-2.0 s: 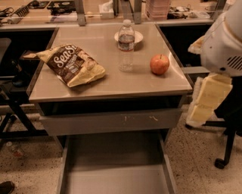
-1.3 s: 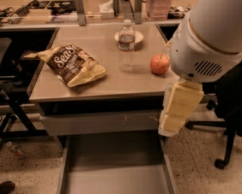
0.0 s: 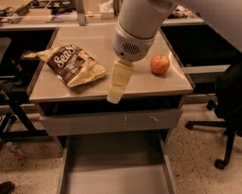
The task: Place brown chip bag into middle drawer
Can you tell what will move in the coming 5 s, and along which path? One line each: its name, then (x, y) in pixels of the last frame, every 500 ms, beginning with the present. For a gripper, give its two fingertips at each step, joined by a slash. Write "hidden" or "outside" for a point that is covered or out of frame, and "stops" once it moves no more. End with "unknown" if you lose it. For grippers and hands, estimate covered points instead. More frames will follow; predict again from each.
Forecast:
robot gripper with yellow fingers: (113, 101)/(120, 45) (111, 101)/(119, 45) (100, 93)/(109, 42) (85, 79)/(94, 35) (78, 70)/(87, 32) (73, 67)/(81, 32) (69, 65)/(76, 31) (71, 67)/(79, 36) (71, 70)/(82, 42) (71, 71)/(82, 47) (72, 70)/(81, 53)

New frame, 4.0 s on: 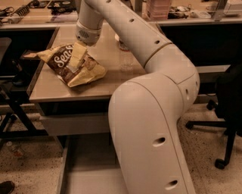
brown chip bag: (72, 65) (73, 65) (72, 64) (72, 64) (72, 63) (74, 64) (75, 65) (77, 69) (81, 78) (85, 87) (89, 104)
robot gripper with yellow fingers: (71, 70)/(82, 42) (71, 71)/(82, 47) (72, 70)/(81, 53) (74, 68)/(79, 59) (74, 66)/(78, 61) (76, 66)/(79, 62) (77, 67)/(80, 63) (79, 70)/(82, 65) (84, 78)/(87, 74) (88, 87)/(92, 82) (90, 103)/(94, 98)

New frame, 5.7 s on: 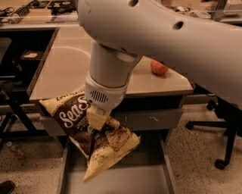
brown chip bag: (93, 132) (95, 137) (100, 153) (102, 157) (105, 160) (109, 162) (115, 163) (116, 165) (118, 167) stops
robot gripper with yellow fingers: (92, 130)/(96, 125) (94, 135)/(98, 130) (100, 151)/(104, 147) (102, 156)/(106, 152) (105, 160)/(108, 156) (108, 162)/(112, 158) (113, 162)/(116, 159) (115, 164)/(118, 161) (117, 167)/(120, 164) (116, 168)/(119, 165) (116, 169)/(119, 166)

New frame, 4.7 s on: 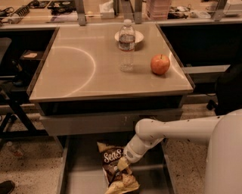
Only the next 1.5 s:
robot gripper with yellow fingers: (116, 169)/(119, 166) (116, 169)/(119, 166) (115, 170)/(118, 164) (115, 172)/(118, 160)

